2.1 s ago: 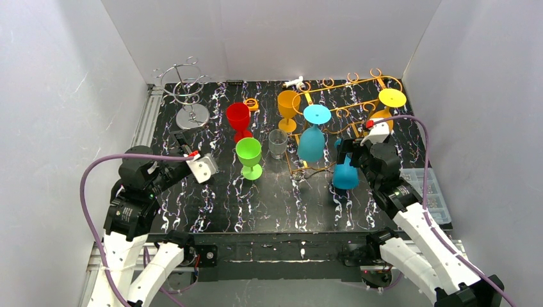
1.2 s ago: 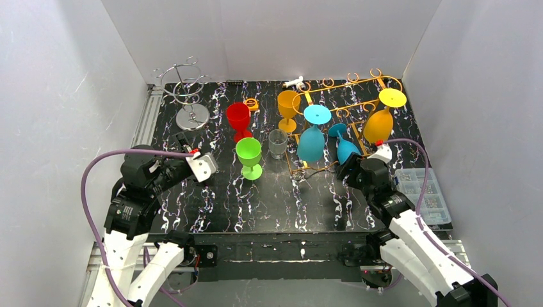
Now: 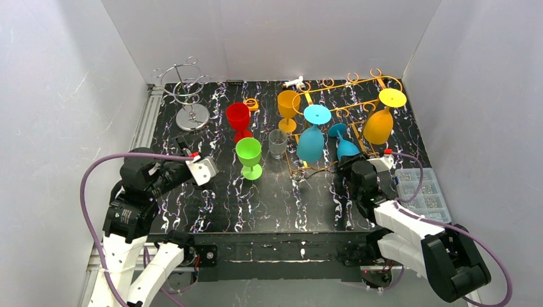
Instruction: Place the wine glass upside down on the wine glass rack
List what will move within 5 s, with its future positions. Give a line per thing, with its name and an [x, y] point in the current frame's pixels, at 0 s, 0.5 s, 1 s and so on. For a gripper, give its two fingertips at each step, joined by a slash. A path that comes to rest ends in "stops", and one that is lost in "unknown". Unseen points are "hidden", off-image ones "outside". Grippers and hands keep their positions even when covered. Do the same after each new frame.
blue wine glass: [345, 146] [353, 143] [358, 151] [366, 164] [350, 164] [339, 157] [339, 147] [341, 143] [332, 145] [295, 172] [307, 177]
robot's left gripper: [205, 134]/[219, 163] [204, 134]/[218, 164] [204, 134]/[218, 164] [215, 144]/[228, 175] [238, 138]/[246, 166] [271, 139]/[277, 168] [302, 118]/[307, 145] [313, 117]/[313, 118] [304, 111]/[304, 111] [288, 148]/[288, 148] [311, 147]/[311, 147]
robot's right gripper: [344, 156]/[350, 161] [352, 149]/[352, 149] [356, 158]/[356, 158] [372, 173]/[372, 173] [353, 176]/[353, 176] [356, 166]/[356, 166] [358, 160]/[358, 160] [357, 162]/[357, 162] [343, 183]/[351, 173] [333, 168]/[339, 154] [325, 161]/[329, 146]

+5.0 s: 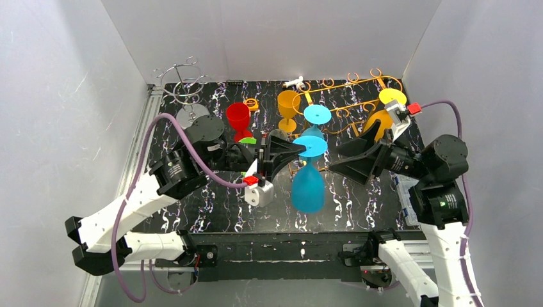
blue wine glass: [309, 177] [322, 165] [329, 159] [337, 155] [352, 146] [362, 137] [362, 135] [363, 135] [364, 132] [362, 133] [355, 139]
robot's left gripper: [306, 152]/[306, 152] [321, 136]/[321, 136] [328, 133]/[328, 133] [326, 111]/[324, 138] [296, 110]/[300, 145] [283, 120]/[288, 155] [282, 122]/[286, 157] [279, 124]/[283, 159] stops
robot's right gripper: [329, 163]/[333, 148] [321, 164]/[325, 148] [323, 173]/[329, 156] [325, 167]/[337, 156] [344, 161]/[365, 157] [348, 148]/[370, 146] [349, 141]/[371, 141] [349, 142]/[372, 143] [351, 138]/[374, 140] [349, 138]/[371, 141] [347, 138]/[368, 140]

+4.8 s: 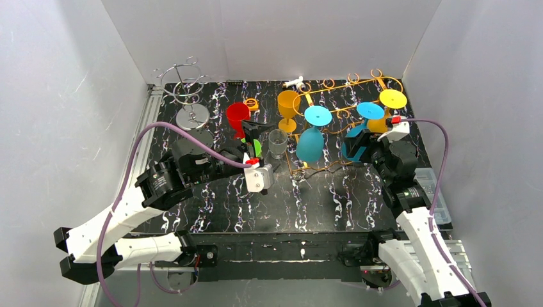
blue wine glass: [361, 134] [344, 149] [321, 143] [320, 141] [320, 138] [320, 135] [321, 131] [339, 135] [354, 159] [355, 176] [354, 176]
robot's left gripper: [278, 127]/[281, 162] [278, 128]/[281, 163] [276, 128]/[280, 163] [273, 132]/[277, 166] [270, 134]/[273, 169] [265, 137]/[268, 172] [259, 139]/[263, 173] [261, 140]/[264, 175] [273, 143]/[275, 178] [308, 147]/[310, 179] [332, 141]/[335, 166]
robot's right gripper: [347, 138]/[368, 140] [345, 141]/[368, 143] [340, 149]/[358, 151] [325, 165]/[336, 171] [323, 150]/[332, 158] [316, 141]/[321, 147] [320, 136]/[320, 136] [346, 149]/[346, 149] [360, 174]/[360, 174] [365, 189]/[365, 189] [365, 198]/[365, 198]

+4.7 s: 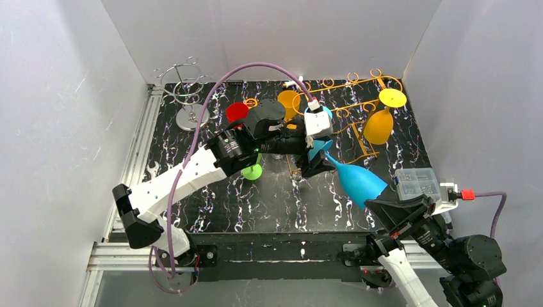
blue wine glass: [353, 177] [355, 176] [353, 171] [352, 167] [351, 166] [328, 177] [309, 187] [319, 187] [329, 180] [340, 174] [350, 167]
robot's left gripper: [332, 141]/[335, 167] [322, 145]/[323, 149] [323, 143]/[325, 147] [324, 140]/[326, 150] [328, 135]/[328, 135] [304, 146]/[304, 146] [312, 172]/[312, 172] [321, 167]/[321, 167] [334, 159]/[334, 159] [336, 146]/[333, 159] [313, 128]/[312, 162]
robot's right gripper: [365, 198]/[365, 198] [365, 197]/[365, 197] [362, 190]/[362, 190] [362, 187]/[362, 187] [354, 194]/[360, 184] [336, 211]/[342, 199] [328, 191]/[334, 177] [326, 192]/[329, 175] [321, 191]/[325, 175] [330, 184]/[341, 172] [335, 169]/[352, 163]

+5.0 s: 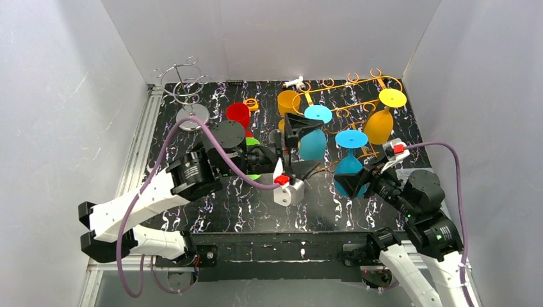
blue wine glass: [350, 166] [345, 148] [341, 140] [338, 137] [340, 137] [341, 137] [342, 137] [340, 131] stops
robot's left gripper: [325, 126]/[321, 160] [295, 134]/[295, 169] [290, 137]/[291, 172] [288, 138]/[288, 173] [286, 140]/[286, 175] [286, 142]/[286, 176] [285, 142]/[285, 177] [285, 143]/[285, 177] [287, 142]/[286, 176] [273, 106]/[277, 135] [290, 108]/[290, 119]
robot's right gripper: [336, 174]/[352, 167] [331, 153]/[349, 148] [328, 145]/[346, 141] [326, 142]/[344, 138] [327, 142]/[346, 138] [329, 143]/[348, 138] [331, 142]/[350, 138] [329, 141]/[349, 137] [328, 142]/[351, 138] [335, 148]/[358, 144] [359, 94]/[371, 98]

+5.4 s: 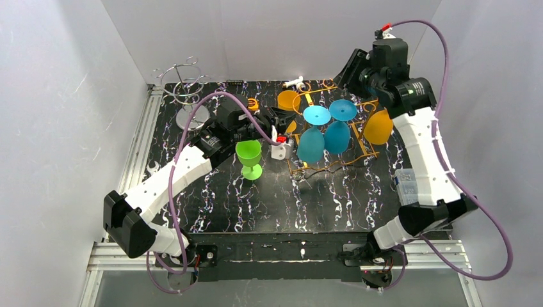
blue wine glass: [338, 130] [338, 130] [337, 129] [337, 129] [337, 128] [336, 127] [337, 123] [340, 121] [343, 120] [347, 120] [355, 120]
teal-blue wine glass: [312, 137] [312, 137] [312, 137] [311, 137] [311, 136] [311, 134] [312, 133] [317, 132] [322, 133] [329, 134] [339, 138]
orange glass with yellow base: [382, 119] [382, 119] [381, 119] [381, 119] [381, 118] [380, 117] [379, 112] [377, 105] [376, 101] [375, 97] [378, 94]
robot's left gripper: [297, 114]/[297, 115] [299, 117]/[299, 117] [297, 121]/[297, 121] [284, 126]/[284, 126] [278, 132]/[278, 132] [275, 132]/[275, 132] [273, 132]/[273, 132] [271, 131]/[271, 132] stops

